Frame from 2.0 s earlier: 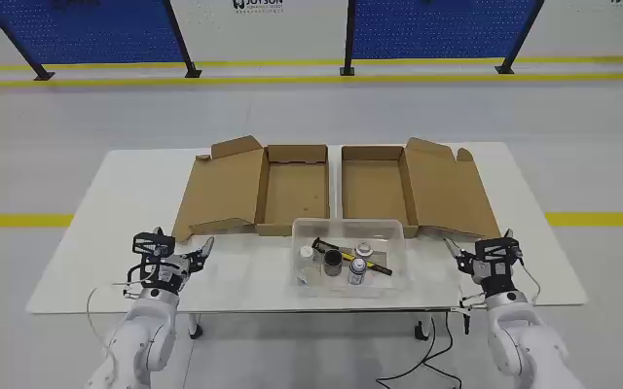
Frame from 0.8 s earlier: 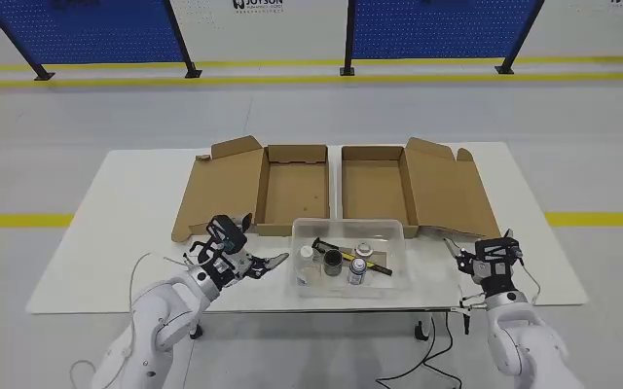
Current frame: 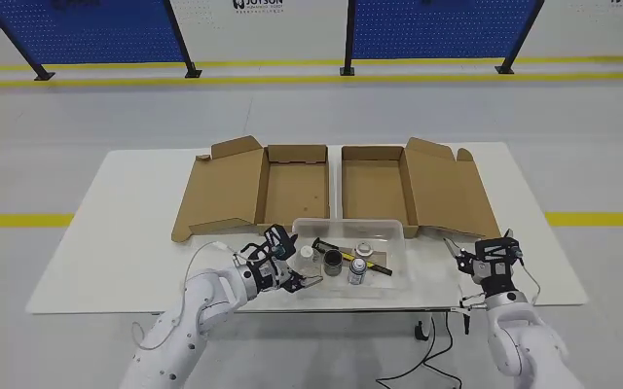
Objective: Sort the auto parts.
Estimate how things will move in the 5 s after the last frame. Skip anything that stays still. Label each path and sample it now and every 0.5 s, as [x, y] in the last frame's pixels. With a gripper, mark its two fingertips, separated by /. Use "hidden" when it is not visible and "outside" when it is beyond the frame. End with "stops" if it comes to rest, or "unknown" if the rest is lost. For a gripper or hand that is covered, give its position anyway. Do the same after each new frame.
clear plastic bottle with white cap: [309, 266] [309, 266] [310, 266] [312, 266] [315, 265] [314, 263] [307, 251] [299, 236] [295, 236] [289, 215] [290, 193]
robot's left gripper: [293, 233]/[322, 281] [299, 235]/[327, 280] [303, 238]/[330, 283] [308, 241]/[331, 280] [309, 242]/[329, 276] [310, 243]/[326, 269] [311, 243]/[327, 268] [295, 213]/[313, 237] [295, 215]/[312, 244] [281, 190]/[303, 213] [285, 175]/[309, 194]

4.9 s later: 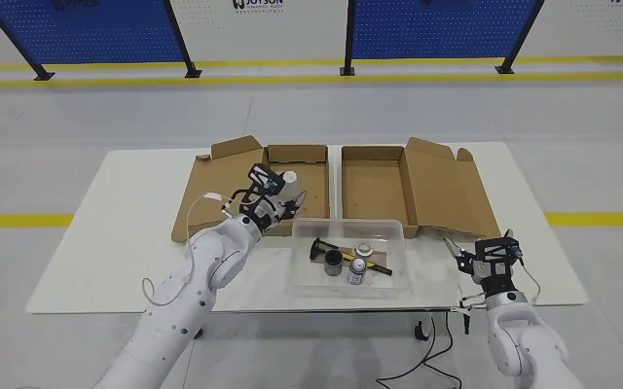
clear plastic bottle with white cap: [290, 194] [289, 189] [288, 184] [287, 181] [284, 184] [281, 187] stops
robot's left gripper: [282, 175]/[307, 194] [281, 164]/[305, 180] [276, 166]/[299, 179] [279, 165]/[302, 177] [275, 163]/[299, 175] [272, 167]/[297, 179] [265, 160]/[306, 180] [262, 146]/[304, 169] [253, 143]/[298, 166] [269, 178]/[311, 211] [295, 209]/[331, 252]

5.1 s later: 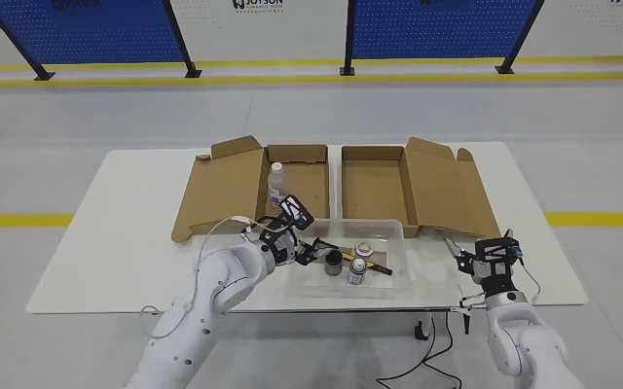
robot's left gripper: [295, 209]/[331, 252] [314, 209]/[347, 257] [351, 223]/[371, 268] [361, 249]/[371, 277] [361, 252]/[370, 279] [359, 255]/[366, 280] [360, 254]/[367, 281] [360, 256]/[366, 281] [361, 258]/[367, 279] [365, 258]/[370, 280] [367, 255]/[373, 277]

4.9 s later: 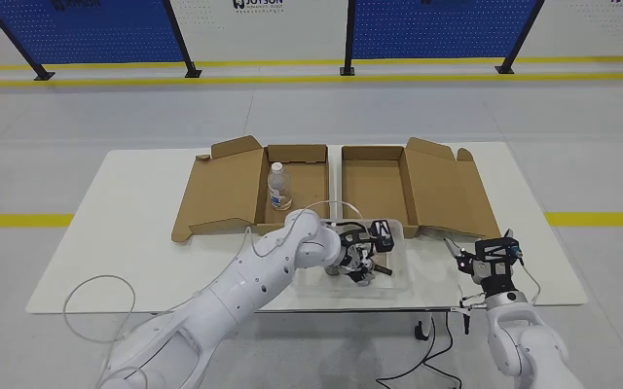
small spray can: [364, 272] [368, 266] [369, 264] [366, 264] [363, 264] [356, 254] [332, 206] [326, 197] [319, 194] [319, 199] [316, 202]
robot's left gripper: [367, 257]/[372, 279] [371, 249]/[377, 272] [373, 247]/[380, 270] [372, 243]/[380, 267] [365, 245]/[373, 271] [356, 236]/[365, 261] [327, 192]/[342, 211] [318, 184]/[334, 199] [311, 181]/[326, 195] [313, 186]/[328, 199] [311, 189]/[326, 202]

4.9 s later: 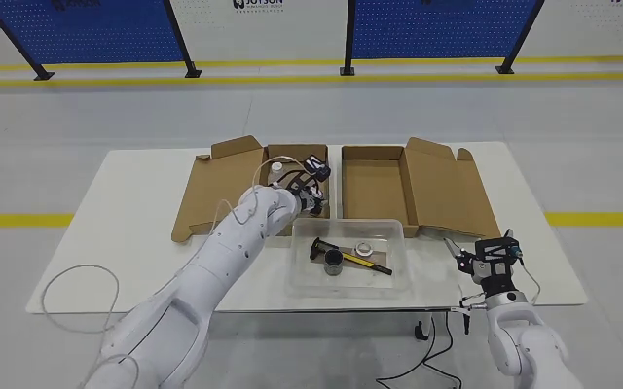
robot's left gripper: [311, 189]/[326, 203] [311, 190]/[326, 203] [310, 188]/[325, 202] [300, 184]/[330, 211] [318, 158]/[351, 192] [336, 191]/[367, 234] [329, 231]/[354, 261] [323, 240]/[339, 257] [323, 243]/[337, 256] [327, 250]/[339, 263] [333, 256]/[335, 259]

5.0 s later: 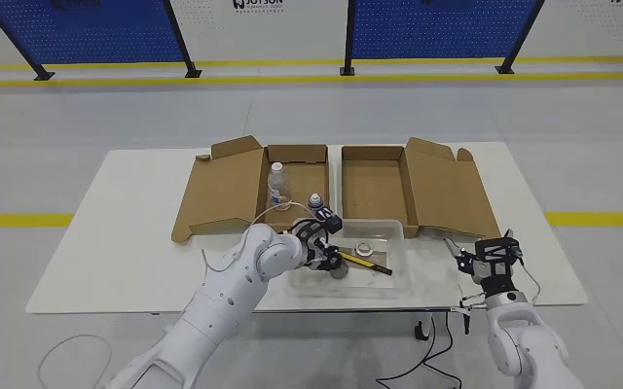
dark metal cylinder: [337, 265] [339, 269] [341, 270] [341, 270] [339, 271] [335, 271] [335, 271] [336, 271] [339, 270] [342, 265] [342, 254]

